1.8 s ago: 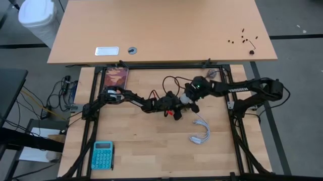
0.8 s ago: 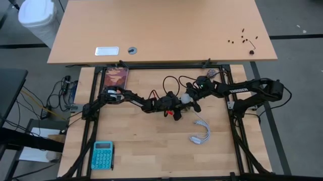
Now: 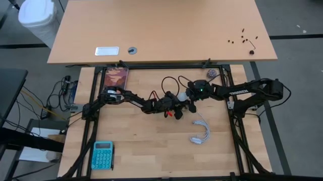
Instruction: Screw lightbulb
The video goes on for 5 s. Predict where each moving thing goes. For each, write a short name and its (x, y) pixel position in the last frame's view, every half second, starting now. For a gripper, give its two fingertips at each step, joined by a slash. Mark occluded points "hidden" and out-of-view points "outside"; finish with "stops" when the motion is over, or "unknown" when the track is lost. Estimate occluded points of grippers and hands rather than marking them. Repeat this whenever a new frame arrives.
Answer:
white light bulb: (183, 98) (181, 95) (183, 97) (184, 97) (184, 97) (184, 97) (184, 97) (184, 98) (186, 102) (187, 110) (187, 108)
lamp socket with round base: (183, 105) (182, 102) (183, 104) (183, 104) (184, 105) (183, 104) (183, 104) (184, 105) (185, 110) (186, 117) (186, 115)
coiled white power cord: (200, 131) (200, 129) (200, 129) (200, 129) (201, 129) (201, 129) (201, 129) (201, 130) (201, 134) (200, 147) (200, 148)
robot's left gripper: (182, 99)/(185, 103) (181, 97)/(184, 101) (182, 98)/(184, 102) (183, 100)/(185, 105) (183, 100)/(185, 105) (183, 100)/(185, 104) (182, 100)/(185, 104) (182, 100)/(185, 104) (185, 104)/(186, 109) (187, 112)/(187, 117) (188, 111)/(187, 116)
robot's right gripper: (179, 103)/(179, 98) (177, 97)/(179, 93) (180, 103)/(182, 94) (178, 104)/(178, 95) (178, 102)/(179, 95) (178, 101)/(179, 96) (179, 96)/(182, 93) (179, 101)/(182, 94) (183, 109)/(182, 101) (184, 116)/(180, 108) (182, 114)/(180, 107)

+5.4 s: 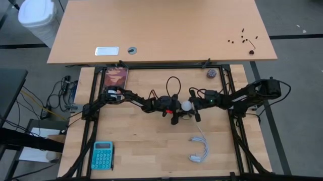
white light bulb: (186, 106) (186, 102) (186, 101) (186, 101) (187, 105) (187, 106) (185, 101) (183, 98) (185, 101) (187, 103) (187, 104)
lamp socket with round base: (186, 113) (186, 109) (185, 108) (185, 108) (186, 113) (186, 113) (185, 109) (184, 106) (184, 108) (185, 111) (186, 111)
coiled white power cord: (199, 148) (199, 142) (200, 138) (200, 136) (200, 142) (199, 145) (198, 142) (198, 138) (199, 138) (199, 140) (199, 142)
robot's left gripper: (187, 108)/(188, 113) (185, 100)/(187, 105) (185, 99)/(187, 104) (185, 103)/(187, 108) (187, 110)/(187, 116) (187, 108)/(187, 113) (185, 103)/(186, 108) (184, 101)/(186, 106) (185, 103)/(186, 108) (186, 106)/(187, 112) (186, 108)/(187, 113)
robot's right gripper: (181, 111)/(180, 105) (181, 99)/(183, 95) (179, 97)/(182, 93) (183, 113)/(183, 102) (186, 115)/(184, 106) (185, 110)/(185, 106) (184, 104)/(185, 100) (181, 99)/(184, 95) (181, 105)/(184, 99) (185, 111)/(187, 102) (183, 108)/(185, 100)

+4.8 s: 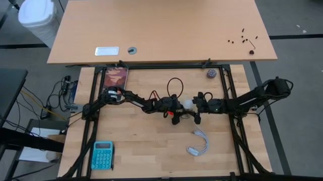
coiled white power cord: (199, 142) (199, 142) (199, 142) (199, 141) (198, 141) (197, 145) (195, 149) (194, 151) (193, 151) (193, 152) (192, 153)
robot's left gripper: (186, 108)/(187, 113) (186, 105)/(187, 110) (183, 101)/(185, 106) (183, 102)/(186, 107) (186, 110)/(187, 115) (187, 112)/(188, 117) (187, 112)/(187, 117) (187, 111)/(188, 116) (187, 110)/(188, 115) (187, 111)/(188, 116) (187, 114)/(187, 118)
robot's right gripper: (184, 111)/(186, 102) (184, 105)/(185, 101) (179, 100)/(182, 96) (178, 105)/(182, 99) (182, 115)/(183, 105) (180, 111)/(181, 103) (178, 111)/(178, 103) (178, 110)/(179, 105) (179, 106)/(180, 102) (178, 113)/(179, 107) (181, 120)/(179, 110)

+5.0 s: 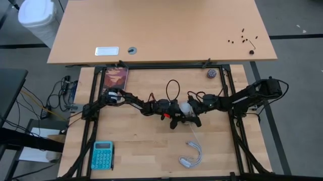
white light bulb: (185, 108) (187, 109) (189, 107) (188, 104) (186, 101) (185, 102) (186, 103) (187, 104) (185, 103) stops
lamp socket with round base: (186, 118) (187, 118) (188, 116) (187, 112) (186, 109) (186, 110) (186, 112) (185, 111) (184, 109) stops
coiled white power cord: (192, 153) (191, 153) (191, 153) (190, 150) (190, 148) (189, 148) (189, 148) (189, 147) (189, 146) stops
robot's left gripper: (187, 114)/(187, 118) (188, 114)/(188, 119) (188, 112)/(188, 117) (187, 109)/(187, 114) (186, 107)/(187, 112) (187, 106)/(188, 111) (189, 105)/(190, 111) (185, 104)/(187, 110) (184, 103)/(186, 109) stops
robot's right gripper: (181, 120)/(179, 110) (184, 119)/(180, 110) (184, 116)/(180, 107) (183, 110)/(181, 105) (180, 104)/(181, 99) (180, 107)/(180, 102) (180, 110)/(180, 104) (183, 112)/(182, 104) (183, 112)/(182, 104) (185, 110)/(184, 101) (185, 108)/(183, 100)

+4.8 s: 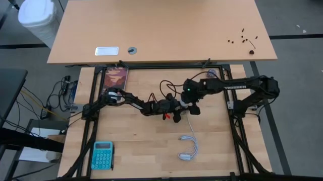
robot's left gripper: (184, 102)/(186, 108) (184, 102)/(186, 106) (184, 102)/(186, 106) (184, 102)/(186, 106) (184, 102)/(186, 106) (184, 101)/(186, 106) (183, 100)/(187, 108) (176, 98)/(180, 107) (176, 103)/(180, 111) (178, 108)/(183, 113) (181, 95)/(185, 97)
robot's right gripper: (185, 110)/(184, 102) (187, 107)/(184, 98) (185, 108)/(181, 99) (184, 107)/(180, 99) (184, 107)/(180, 99) (183, 108)/(181, 99) (185, 101)/(183, 90) (193, 94)/(193, 83) (194, 93)/(196, 85) (193, 100)/(196, 93) (187, 97)/(188, 90)

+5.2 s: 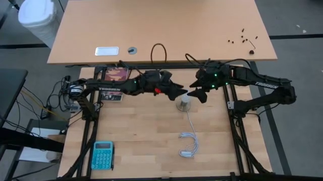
robot's left gripper: (183, 87)/(187, 91) (174, 86)/(176, 94) (165, 93)/(167, 101) (175, 98)/(176, 104) (178, 99)/(180, 105) (182, 98)/(185, 106) (183, 98)/(186, 104) (184, 100)/(186, 105) (183, 99)/(185, 103) stops
robot's right gripper: (187, 95)/(189, 87) (185, 91)/(189, 84) (186, 93)/(191, 87) (193, 98)/(197, 90) (197, 95)/(202, 87) (197, 94)/(202, 87) (195, 94)/(200, 88) (188, 96)/(194, 91) (189, 99)/(195, 91) (184, 100)/(190, 92) (181, 101)/(187, 93)

